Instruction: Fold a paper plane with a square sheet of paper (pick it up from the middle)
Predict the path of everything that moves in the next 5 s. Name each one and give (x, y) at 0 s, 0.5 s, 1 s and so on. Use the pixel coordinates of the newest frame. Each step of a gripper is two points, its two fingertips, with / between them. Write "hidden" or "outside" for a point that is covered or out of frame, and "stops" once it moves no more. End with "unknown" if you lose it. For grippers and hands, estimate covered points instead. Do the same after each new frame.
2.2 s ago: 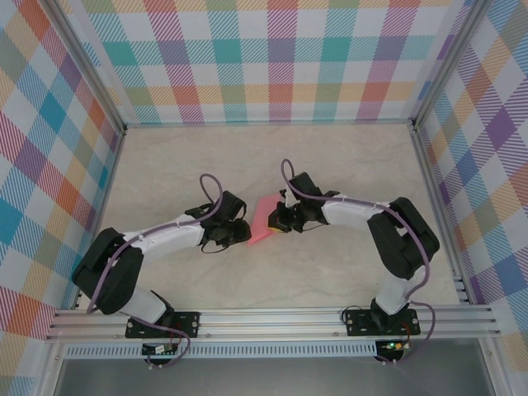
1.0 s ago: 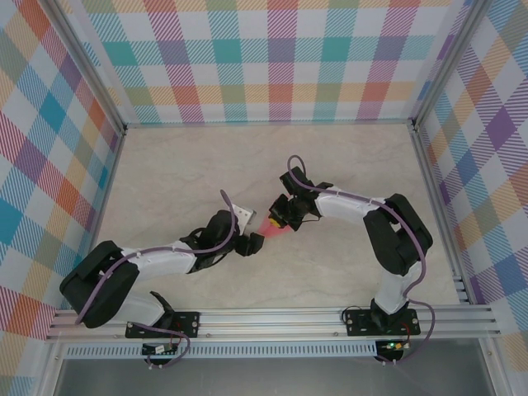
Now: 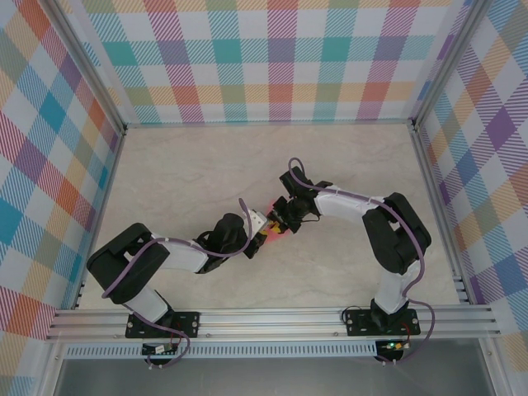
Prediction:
robot's right gripper: (268, 224)/(272, 228) (270, 210)/(285, 222) (274, 222)/(286, 228) (270, 224)/(280, 228) stops

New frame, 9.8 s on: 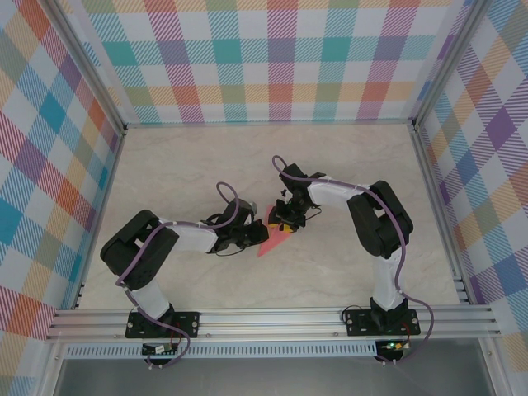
robot's right gripper: (273, 229)/(283, 232) (277, 223)/(288, 226) (273, 226)/(274, 226) (274, 227)/(275, 228) (275, 227)/(275, 227) (276, 224)/(276, 224) (283, 211)/(283, 211) (294, 199)/(294, 200) (280, 216)/(281, 216) (275, 224)/(276, 224) (275, 224)/(275, 224)

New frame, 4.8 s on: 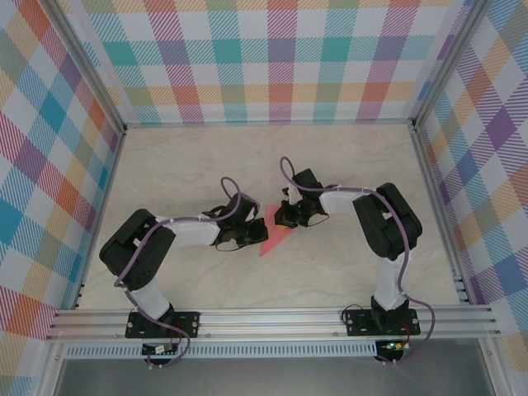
robot's left gripper: (266, 236)/(266, 236) (269, 236)/(270, 236) (272, 240)/(274, 239) (269, 243)/(271, 242) (269, 244)/(271, 243) (269, 244)/(271, 244) (266, 247)/(268, 246) (263, 250)/(266, 249) (264, 249)/(267, 248) (262, 254)/(264, 253) (264, 246)/(266, 245)

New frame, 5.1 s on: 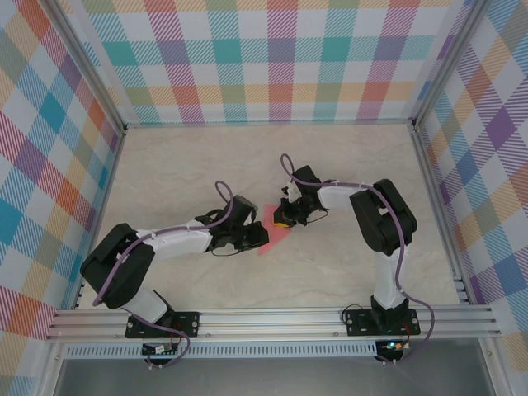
robot's left gripper: (265, 242)/(268, 241) (265, 243)/(266, 243) (265, 244)/(265, 244) (264, 244)/(264, 244) (266, 241)/(266, 241) (263, 246)/(264, 246) (263, 246)/(263, 246) (263, 246)/(263, 246) (260, 234)/(269, 231) (241, 228)/(259, 221) (238, 230)/(255, 221)
robot's right gripper: (274, 225)/(274, 225) (274, 225)/(274, 225) (274, 224)/(274, 224) (268, 237)/(268, 237) (268, 237)/(268, 237) (269, 235)/(269, 235) (276, 218)/(276, 218) (288, 198)/(288, 198) (296, 196)/(306, 201) (278, 218)/(287, 224) (270, 217)/(278, 222)

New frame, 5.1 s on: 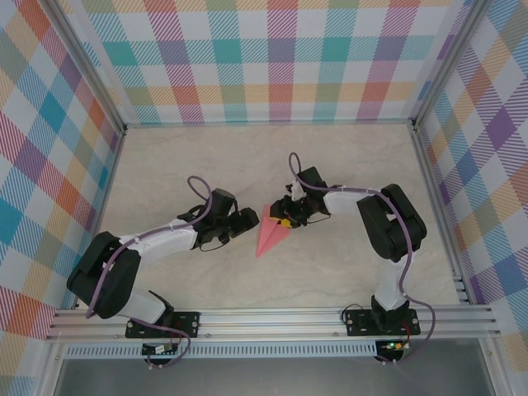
pink folded paper: (273, 226) (272, 226) (270, 212) (268, 198) (261, 191) (251, 189) (232, 196) (231, 209) (235, 214) stops
robot's left gripper: (237, 230)/(255, 221) (237, 232)/(256, 219) (246, 221)/(260, 206) (258, 204)/(262, 196) (258, 199)/(260, 196) (252, 199)/(253, 199) (224, 202)/(226, 202) (231, 213)/(235, 215) (234, 209)/(256, 208) (182, 222)/(205, 208) (182, 226)/(203, 210)
robot's right gripper: (269, 218)/(276, 222) (265, 222)/(267, 223) (266, 197)/(266, 197) (263, 188)/(264, 188) (263, 190)/(264, 191) (274, 184)/(284, 192) (296, 196)/(316, 205) (304, 201)/(326, 211) (298, 204)/(318, 212) (235, 222)/(245, 222) (232, 226)/(242, 226)

